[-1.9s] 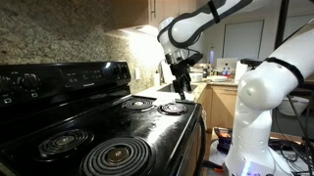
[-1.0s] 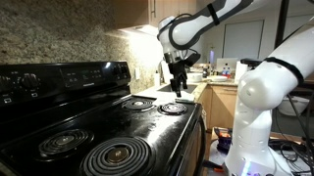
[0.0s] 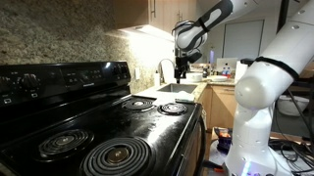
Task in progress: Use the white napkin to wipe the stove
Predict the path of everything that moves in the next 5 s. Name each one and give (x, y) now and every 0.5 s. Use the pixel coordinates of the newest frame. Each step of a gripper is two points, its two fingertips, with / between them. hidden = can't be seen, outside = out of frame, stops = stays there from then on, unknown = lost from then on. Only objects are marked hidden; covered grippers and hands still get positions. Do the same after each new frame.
gripper: (184, 78)/(179, 83) (163, 77)/(156, 82) (152, 80)/(144, 86) (153, 80)/(145, 86) (158, 87)/(150, 93) (161, 92)/(156, 99) (162, 93)/(157, 100) (160, 95)/(155, 102) (164, 98)/(158, 104) (165, 102)/(160, 107) (164, 107)/(163, 108)

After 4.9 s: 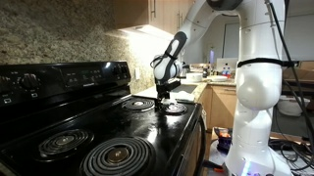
white napkin: (167, 102) (170, 102) (177, 102) (184, 102) (187, 102) stops
gripper: (164, 107)/(162, 108) (167, 105)/(166, 105) (176, 104)/(175, 104) (182, 105)/(181, 105) (186, 106)/(185, 106) (184, 104)/(184, 104) (184, 102)/(184, 103) (183, 101)/(179, 103) (180, 94)/(172, 99) (186, 95)/(177, 101) (190, 100)/(182, 104)

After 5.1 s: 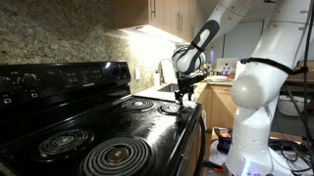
white napkin: (188, 104) (189, 104) (191, 105) (191, 105) (191, 105) (191, 106) (191, 106) (188, 105) (181, 103) (171, 100) (162, 100)
gripper: (190, 100)/(182, 105) (188, 104)/(185, 105) (191, 105)/(190, 106) (191, 106)/(190, 106) (190, 107)/(188, 107) (190, 107)/(189, 108) (190, 107)/(189, 108) (187, 104)/(186, 105) (180, 103)/(179, 103) (170, 101)/(169, 102) (163, 101)/(162, 102)

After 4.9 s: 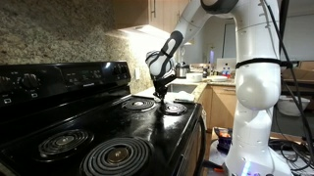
white napkin: (163, 100) (160, 100) (158, 101) (154, 105) (148, 110) (141, 118) (133, 126) (124, 130) (112, 134) (107, 135) (101, 138)
gripper: (164, 101)/(163, 101) (160, 103)/(159, 103) (158, 105)/(158, 106) (156, 108)/(155, 109) (148, 112)/(148, 113) (138, 120)/(137, 121) (131, 129)/(130, 130) (121, 134)/(120, 135) (106, 137)/(104, 139) (103, 137)/(101, 139) (96, 142)/(95, 143)

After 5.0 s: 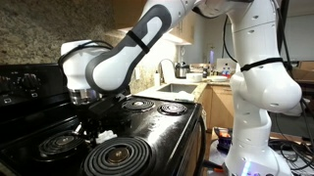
white napkin: (101, 138) (81, 152) (60, 167) (57, 169) (63, 171) (80, 174) hidden hidden (127, 174) (141, 171) (151, 162)
gripper: (96, 142)/(95, 143) (78, 155)/(75, 157) outside outside outside outside outside outside outside outside (160, 167)/(158, 168)

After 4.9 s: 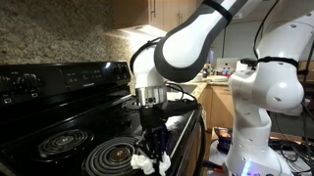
white napkin: (150, 164) (156, 151) (159, 141) (154, 129) (142, 121) (128, 118) (106, 127) (99, 134) (108, 132) (121, 123) (130, 116)
gripper: (159, 168)/(157, 169) (164, 155)/(162, 156) (164, 144)/(162, 145) (160, 129)/(159, 130) (145, 121)/(144, 122) (132, 118)/(131, 119) (105, 128)/(104, 129) (98, 139)/(96, 140) (109, 137)/(108, 138) (125, 126)/(124, 126) (133, 118)/(132, 118)

